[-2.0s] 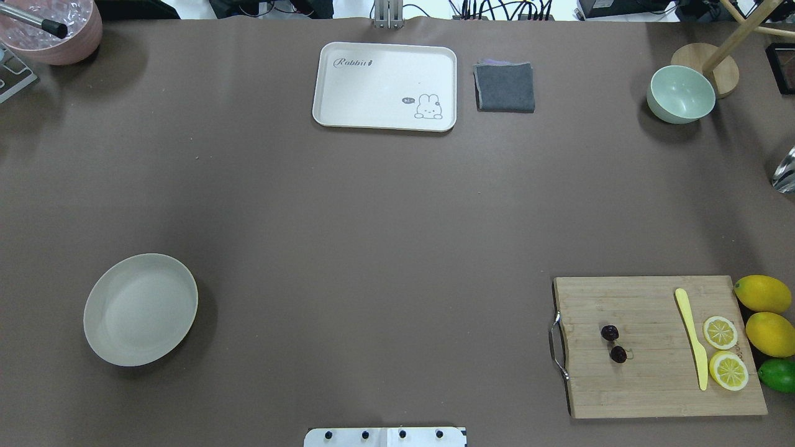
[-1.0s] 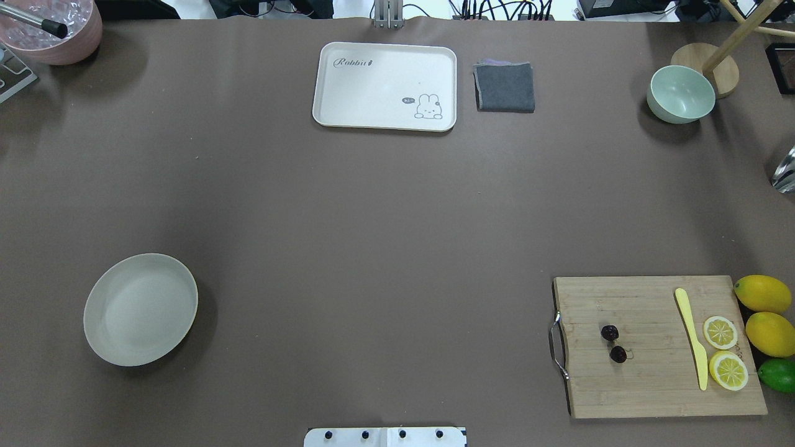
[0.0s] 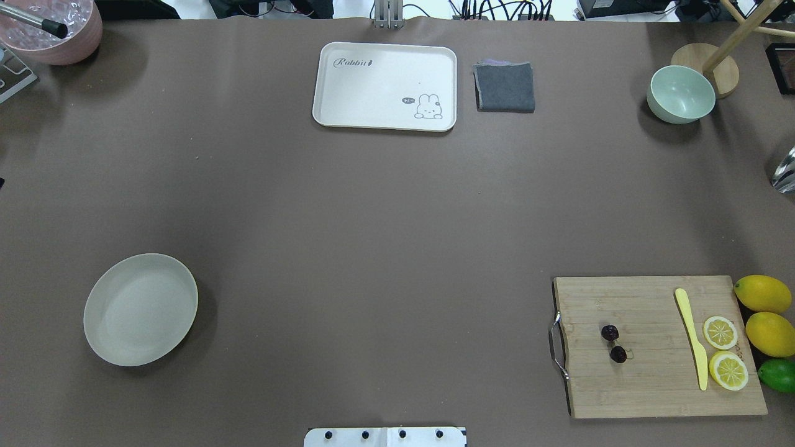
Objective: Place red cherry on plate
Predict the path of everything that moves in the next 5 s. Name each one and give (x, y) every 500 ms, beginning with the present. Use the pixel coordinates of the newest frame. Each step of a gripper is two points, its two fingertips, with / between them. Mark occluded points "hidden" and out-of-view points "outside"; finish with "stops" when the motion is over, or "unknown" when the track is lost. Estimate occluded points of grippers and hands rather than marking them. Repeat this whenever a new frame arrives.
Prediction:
round cream plate: (140, 309) (140, 309) (140, 309) (140, 309) (140, 309) (140, 309) (140, 309) (136, 313) (132, 318) (146, 317) (185, 249)
robot's left gripper: outside (26, 195)/(50, 206) (63, 223)/(85, 235) (84, 256)/(105, 269) (77, 272)/(97, 285) (88, 278)/(108, 291) (95, 282)/(111, 292) (97, 289)/(101, 291) (98, 295)/(99, 295) (106, 297)/(106, 297) (141, 233)/(141, 233)

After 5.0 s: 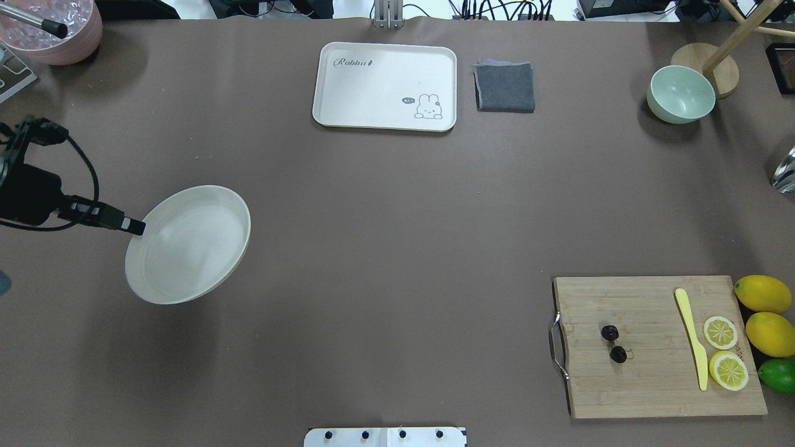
round cream plate: (188, 245) (267, 214) (347, 183) (365, 196) (379, 212) (385, 228) (386, 236) stops
robot's left gripper: (145, 228)/(146, 228) (234, 164)/(235, 164) (290, 167)/(292, 167) (313, 184)/(314, 184) (327, 201)/(329, 201) (335, 216)/(336, 216) (333, 222)/(345, 224) (286, 177)/(326, 180) (126, 94)/(168, 99) outside outside
robot's right gripper: outside outside outside outside outside outside outside outside outside outside (751, 118)/outside

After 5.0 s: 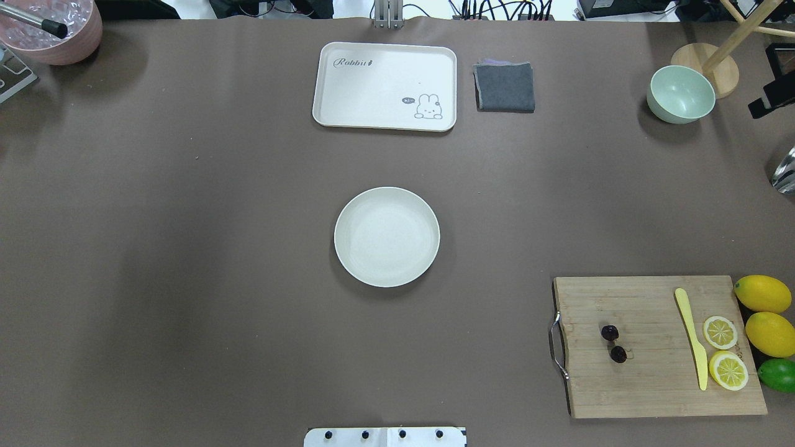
pair of dark red cherries: (614, 344) (614, 344) (614, 344) (614, 344) (614, 344) (614, 344) (614, 344) (614, 340) (615, 314) (609, 234) (539, 166)
robot's right gripper: (747, 120)/outside (735, 202)/(791, 190) (690, 268)/(743, 255) (624, 311)/(675, 300) (599, 332)/(646, 321) (592, 342)/(636, 332) (596, 341)/(626, 334) (608, 337)/(610, 337) (619, 317)/(621, 316) (607, 227)/(609, 227) (519, 158)/(521, 158)

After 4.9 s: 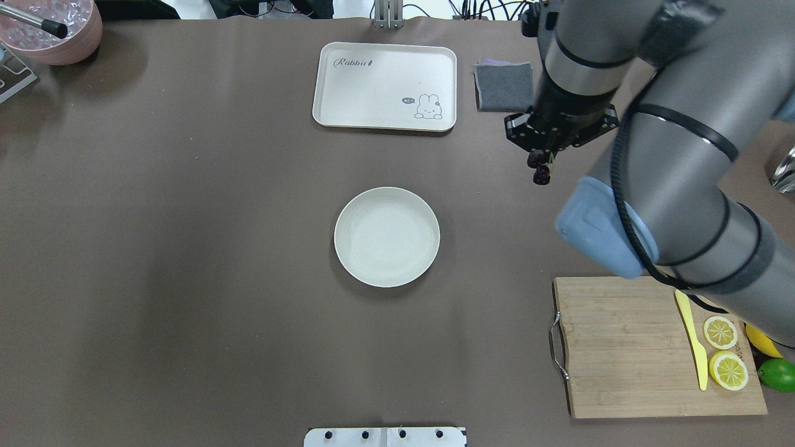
pair of dark red cherries: (539, 166) hidden hidden hidden hidden hidden (386, 248) stops
robot's right gripper: (538, 164)/(541, 164) (448, 169)/(450, 169) (404, 189)/(406, 189) (389, 224)/(391, 224) (388, 240)/(390, 240) (383, 224)/(407, 223) (472, 176)/(525, 168) (622, 142)/(675, 125) (732, 159)/(780, 142) (789, 176)/outside outside

